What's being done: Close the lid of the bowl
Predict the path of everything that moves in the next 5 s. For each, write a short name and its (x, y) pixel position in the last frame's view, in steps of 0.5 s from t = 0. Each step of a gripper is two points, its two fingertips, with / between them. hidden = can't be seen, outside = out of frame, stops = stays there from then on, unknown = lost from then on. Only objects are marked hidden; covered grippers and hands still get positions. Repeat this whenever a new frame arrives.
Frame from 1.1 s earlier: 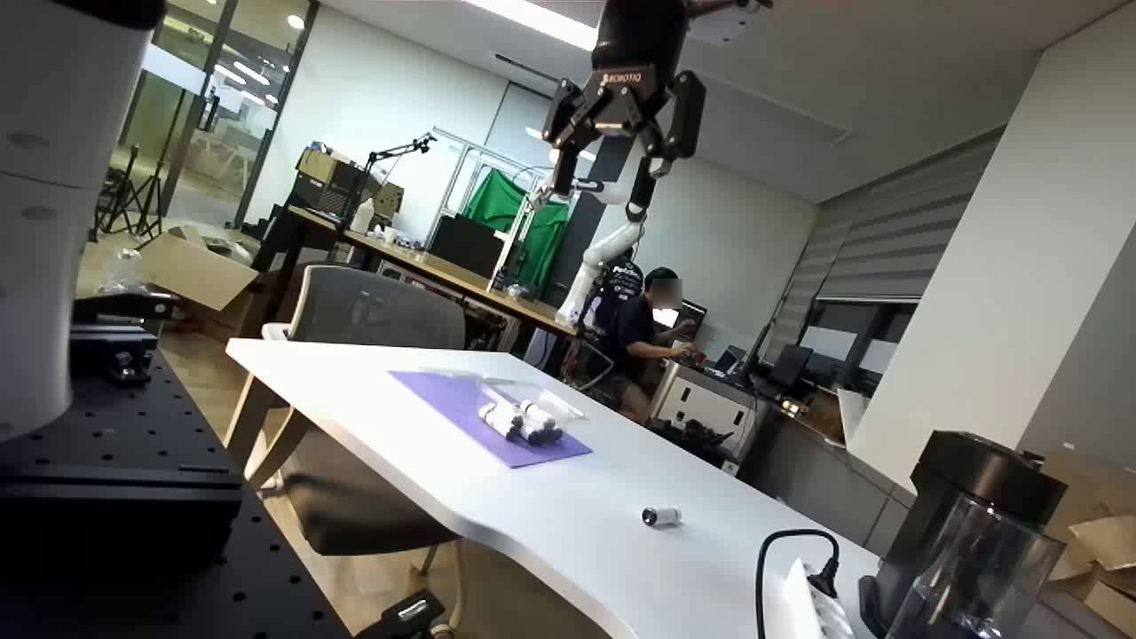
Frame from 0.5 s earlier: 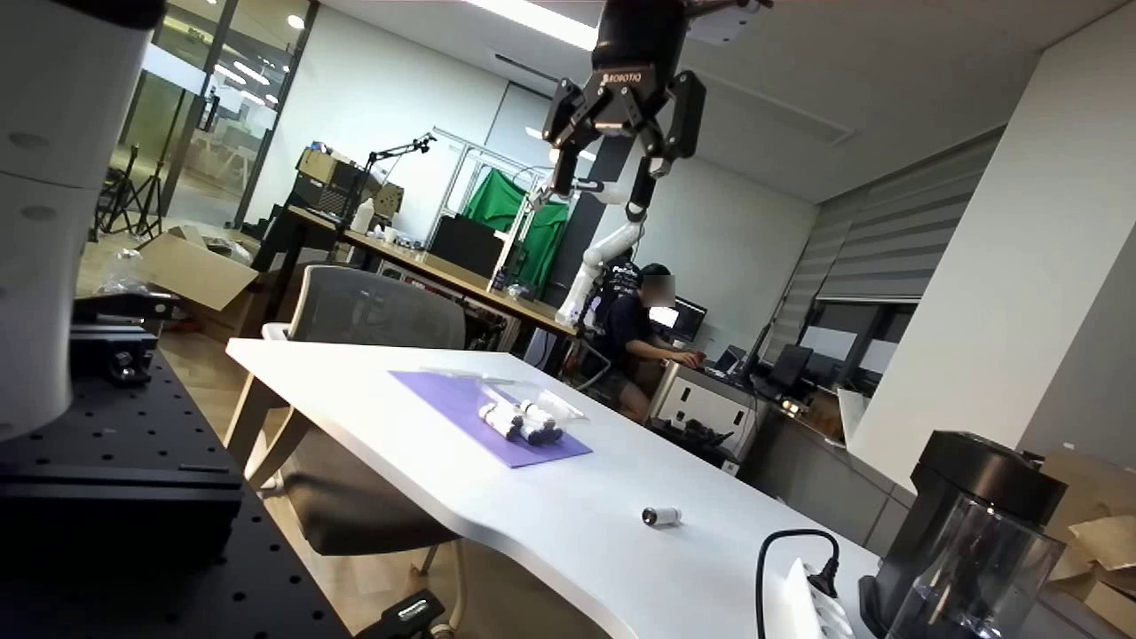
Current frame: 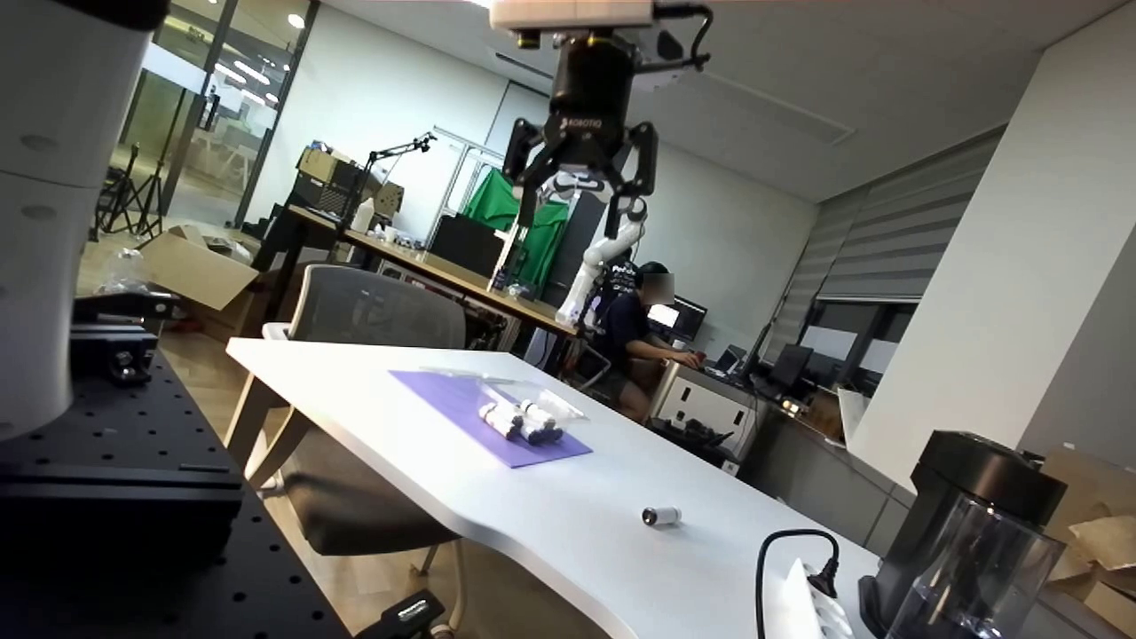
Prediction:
gripper: (611, 237)/(532, 228) (535, 292)/(467, 295) (489, 290)/(433, 308) (490, 289)/(436, 307) (491, 287)/(445, 311) (467, 327)/(434, 356) (453, 345)/(426, 376) (450, 337)/(432, 373) (448, 326)/(437, 364) (449, 345)/(428, 380) (457, 345)/(439, 381)

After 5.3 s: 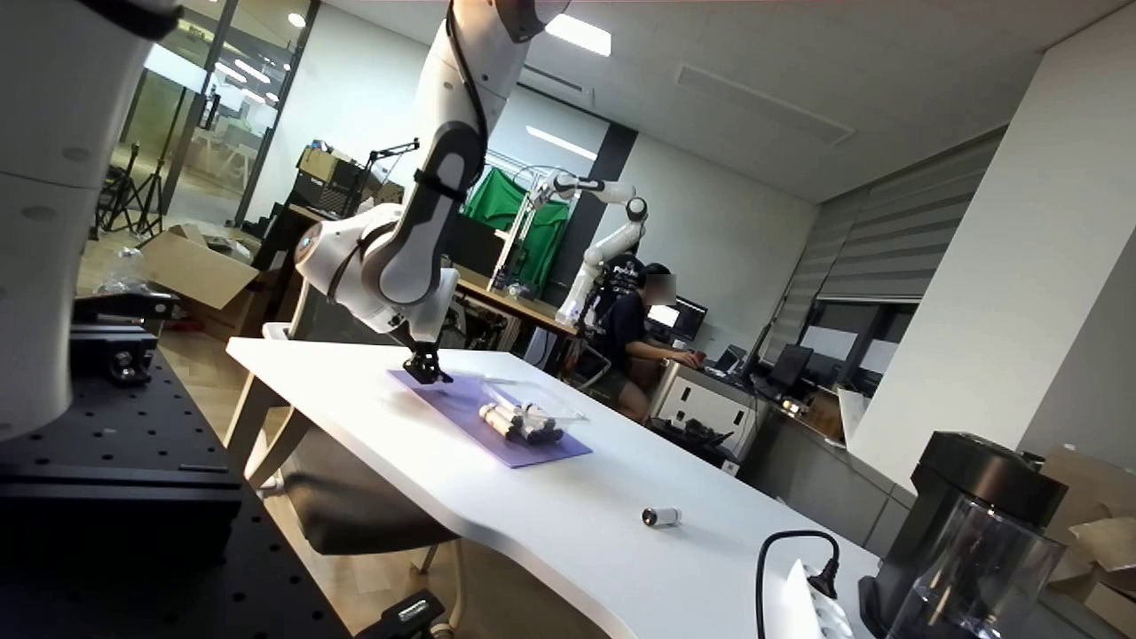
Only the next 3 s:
clear plastic lid: (467, 376) (492, 374) (516, 371) (535, 376) (532, 396) stops
gripper: (462, 340)/(449, 379) (476, 317)/(470, 356) (502, 293)/(497, 333) (559, 326)/(540, 367) (628, 337)/(589, 373) (649, 323)/(595, 340) (627, 342)/(570, 336)

